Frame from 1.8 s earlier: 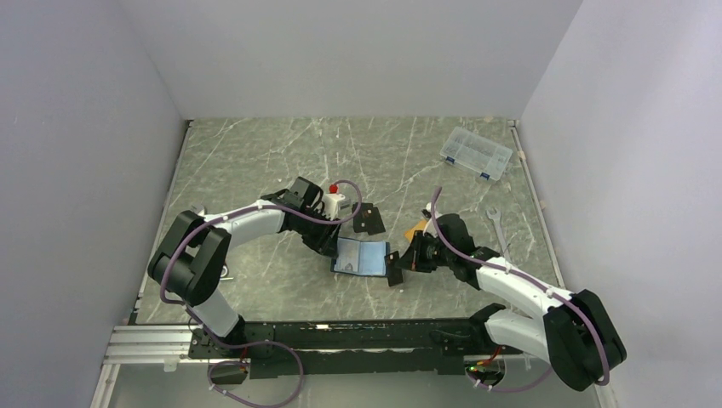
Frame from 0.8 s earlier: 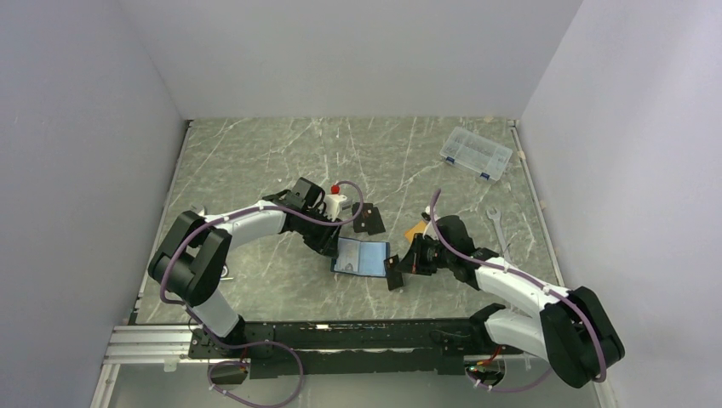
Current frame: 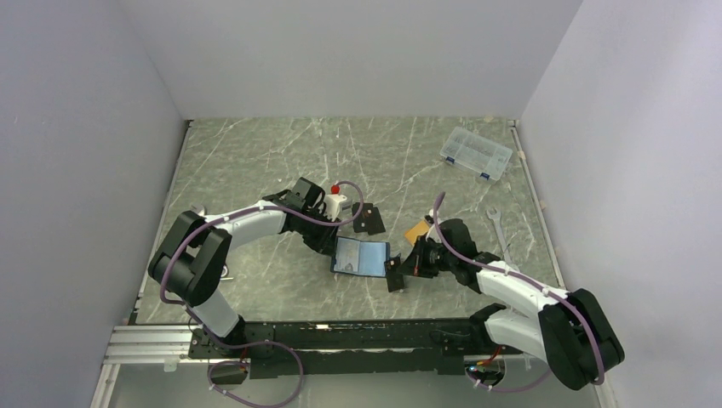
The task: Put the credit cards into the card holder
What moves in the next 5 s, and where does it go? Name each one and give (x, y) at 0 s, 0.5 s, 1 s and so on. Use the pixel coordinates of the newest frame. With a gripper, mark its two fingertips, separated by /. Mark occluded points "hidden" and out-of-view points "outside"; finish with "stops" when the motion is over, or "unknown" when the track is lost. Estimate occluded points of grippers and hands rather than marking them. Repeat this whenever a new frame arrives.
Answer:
black credit card: (394, 274) (393, 274) (391, 269) (386, 263) (377, 262) (368, 260) (367, 262) (372, 264) (374, 265) (373, 256) (369, 253)
robot's right gripper: (398, 270)/(398, 270) (397, 269)/(397, 269) (394, 267)/(394, 267) (388, 256)/(388, 256) (377, 259)/(377, 259) (371, 254)/(371, 254) (368, 254)/(368, 254) (380, 260)/(380, 260) (377, 264)/(377, 264) (377, 251)/(377, 251) (372, 249)/(372, 249)

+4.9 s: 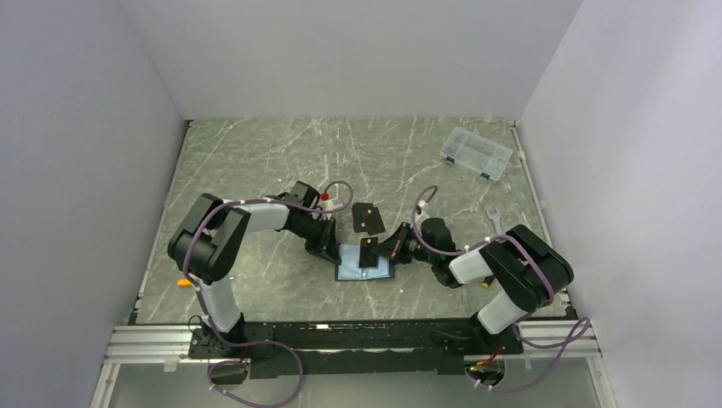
black credit card: (369, 252) (368, 255) (368, 258) (368, 260) (366, 260) (363, 260) (356, 258) (350, 258) (345, 260) stops
robot's right gripper: (372, 249)/(373, 249) (373, 249)/(373, 249) (373, 255)/(374, 255) (371, 259)/(371, 259) (366, 258)/(366, 258) (358, 256)/(366, 258) (349, 261)/(360, 260) (345, 264)/(357, 261) (339, 268)/(351, 263) (354, 262)/(360, 260) (356, 262)/(356, 262)

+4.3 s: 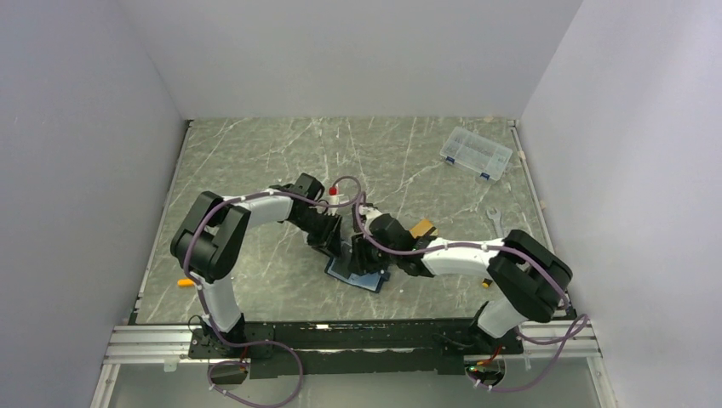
robot's left gripper: (339, 258)/(343, 259) (336, 260)/(339, 260) (336, 261)/(341, 262) (333, 247)/(348, 254) (341, 207)/(356, 220) (384, 210)/(396, 219) (399, 205)/(407, 208) (394, 216)/(402, 219) (399, 216)/(406, 223) stops
robot's right gripper: (348, 268)/(357, 265) (356, 260)/(356, 260) (354, 264)/(354, 264) (362, 249)/(370, 248) (393, 219)/(410, 223) (427, 234)/(443, 248) (424, 224)/(435, 237) (419, 219)/(429, 231) (421, 227)/(428, 237) stops

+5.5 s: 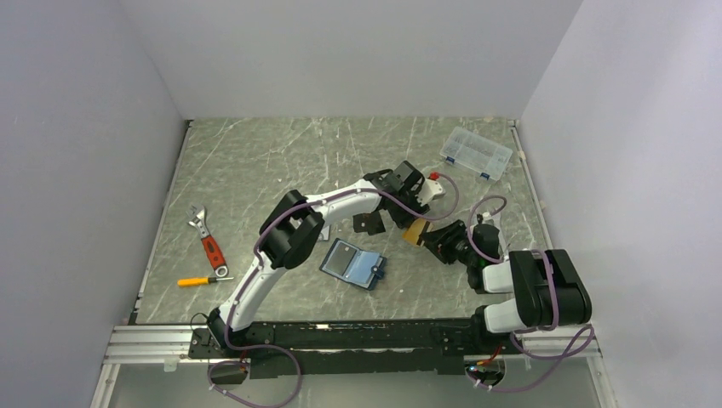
orange credit card: (416, 231) (418, 232) (420, 233) (420, 233) (421, 233) (421, 234) (422, 236) (425, 238) (427, 240) (428, 234) (411, 216)
robot's left gripper: (404, 216)/(410, 227) (407, 218)/(413, 229) (408, 218)/(413, 230) (408, 219)/(414, 230) (407, 220)/(412, 231) (407, 220)/(413, 231) (411, 221)/(416, 233) (417, 227)/(421, 240) (416, 231)/(420, 243) (402, 222)/(409, 235) (379, 196)/(391, 205)
robot's right gripper: (421, 235)/(425, 242) (423, 240)/(426, 246) (427, 242)/(431, 248) (425, 236)/(429, 242) (424, 234)/(429, 241) (424, 234)/(429, 241) (424, 234)/(429, 242) (426, 238)/(430, 246) (433, 247)/(433, 248) (437, 242)/(438, 242) (418, 223)/(418, 223)

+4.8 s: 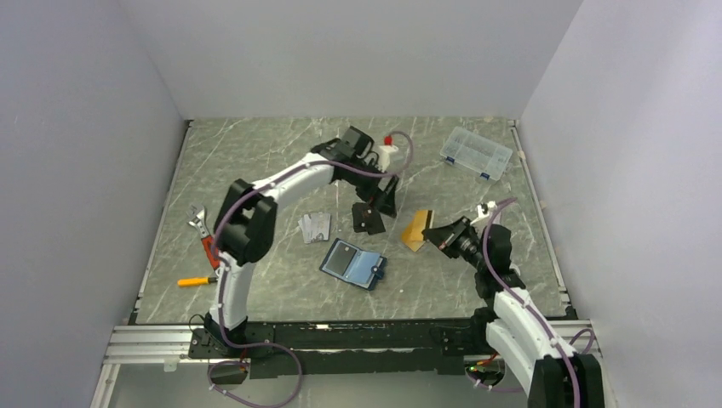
orange credit card: (421, 224) (389, 199) (379, 194) (372, 191) (371, 193) (370, 206) (371, 261) (380, 277) (385, 285) stops
robot's left gripper: (381, 202)/(395, 215) (372, 205)/(377, 205) (367, 190)/(368, 190) (367, 187)/(367, 187) (366, 192)/(366, 192) (364, 196)/(366, 196) (341, 239)/(348, 241) (340, 245)/(345, 248) stops
robot's right gripper: (424, 231)/(424, 231) (393, 205)/(394, 205) (377, 202)/(377, 202) (375, 196)/(375, 196) (376, 194)/(378, 194) (375, 198)/(375, 198) (373, 261)/(373, 261) (384, 282)/(384, 282) stops

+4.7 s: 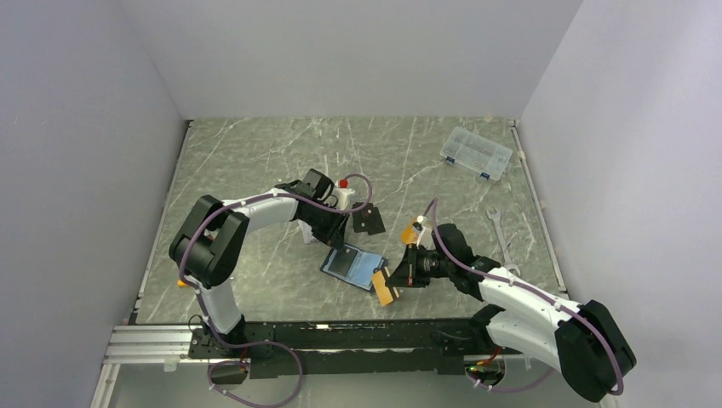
orange credit card: (386, 287) (387, 289) (387, 289) (387, 288) (388, 290) (388, 291) (387, 289) (382, 282) (371, 270) stops
robot's left gripper: (340, 248)/(344, 250) (340, 248)/(344, 250) (340, 248)/(343, 250) (340, 249)/(343, 251) (340, 249)/(343, 251) (340, 249)/(343, 251) (340, 249)/(343, 251) (340, 249)/(343, 251) (338, 248)/(341, 249) (329, 230)/(332, 235) (331, 240)/(331, 250)
robot's right gripper: (387, 282)/(387, 282) (388, 286)/(388, 286) (388, 285)/(388, 285) (388, 285)/(389, 285) (390, 285)/(390, 286) (389, 286)/(390, 286) (388, 285)/(388, 285) (385, 282)/(385, 282) (372, 263)/(372, 263) (366, 265)/(366, 265) (369, 269)/(369, 269)

